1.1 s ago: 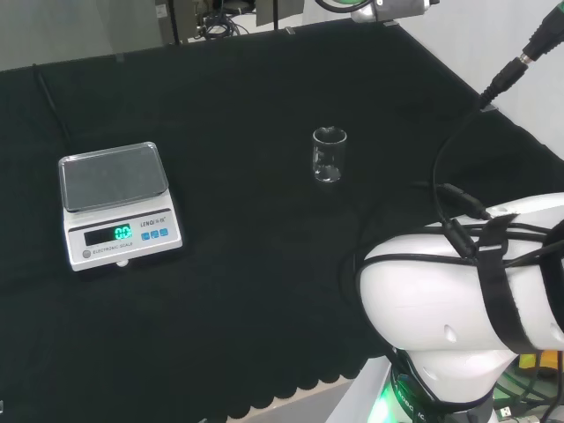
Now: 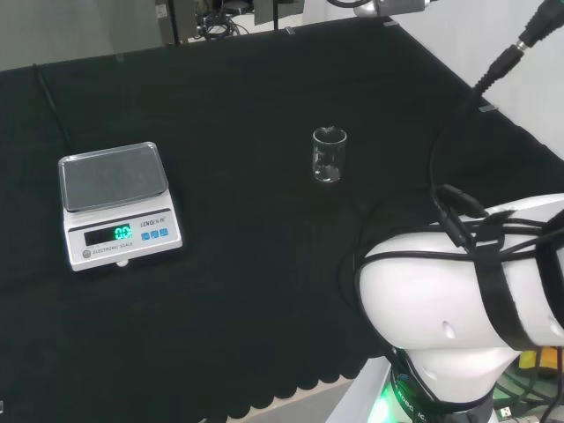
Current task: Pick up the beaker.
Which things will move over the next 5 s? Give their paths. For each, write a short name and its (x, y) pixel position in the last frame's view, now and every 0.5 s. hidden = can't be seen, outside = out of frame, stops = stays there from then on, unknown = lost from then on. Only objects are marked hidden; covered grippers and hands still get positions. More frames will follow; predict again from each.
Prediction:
robot's hand: outside outside (296, 40) (299, 67) (304, 84) (309, 120) (317, 125) (320, 136) (329, 146) (324, 153) (318, 153)

